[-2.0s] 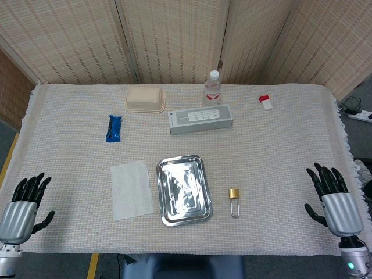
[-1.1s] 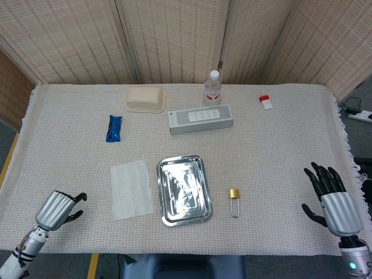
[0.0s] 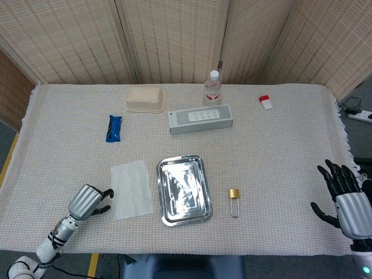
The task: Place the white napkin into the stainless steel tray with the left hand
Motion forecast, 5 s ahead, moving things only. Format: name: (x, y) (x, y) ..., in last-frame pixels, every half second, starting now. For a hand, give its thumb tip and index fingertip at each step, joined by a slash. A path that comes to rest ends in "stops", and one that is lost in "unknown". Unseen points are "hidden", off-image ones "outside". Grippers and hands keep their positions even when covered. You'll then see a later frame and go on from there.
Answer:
white napkin: (132, 190) (134, 189) (138, 187) (139, 186) (136, 184) (131, 179) (143, 178) (168, 183) (175, 185) (176, 190) (183, 189)
left robot hand: (109, 206)/(112, 196) (114, 206)/(116, 196) (121, 206)/(125, 196) (126, 205)/(131, 197) (124, 198)/(130, 192) (118, 189)/(124, 181) (129, 182)/(136, 175) (157, 180)/(164, 174) (164, 187)/(170, 181) (165, 195)/(171, 190) (175, 197)/(182, 191)
right robot hand: (312, 203)/(319, 167) (318, 201)/(328, 164) (322, 199)/(335, 161) (323, 198)/(336, 161) (322, 199)/(334, 162) (322, 201)/(333, 163) (326, 202)/(341, 164) (333, 204)/(351, 164) (334, 206)/(352, 166) stops

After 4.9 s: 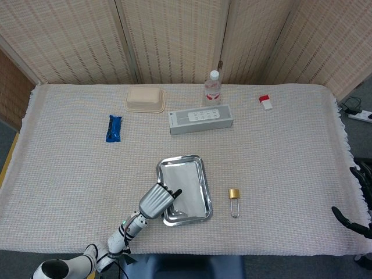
left robot hand: (174, 197)/(181, 191) (177, 198)/(187, 189) (175, 201)/(191, 186) (169, 207)/(184, 194) (173, 218)/(185, 207) (178, 224)/(189, 216) (177, 224)/(189, 216) (175, 221)/(185, 213) (171, 220)/(181, 212) (169, 219)/(178, 210) (173, 219)/(185, 209)
right robot hand: (333, 208)/(351, 168) (332, 208)/(350, 168) (331, 209)/(349, 170) (329, 210)/(345, 171) stops

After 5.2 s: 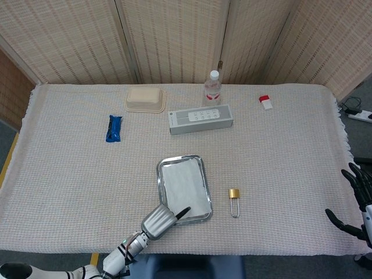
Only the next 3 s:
left robot hand: (177, 220)/(189, 208) (179, 221)/(191, 209) (178, 221)/(188, 212) (177, 221)/(187, 212) (176, 221)/(189, 210) (139, 206)/(152, 188) (55, 205)/(47, 173)
right robot hand: (327, 210)/(342, 170) (328, 209)/(344, 170) (328, 210)/(344, 170) (328, 210)/(344, 170) (329, 209)/(346, 170) (322, 210)/(335, 171) (310, 210)/(316, 173)

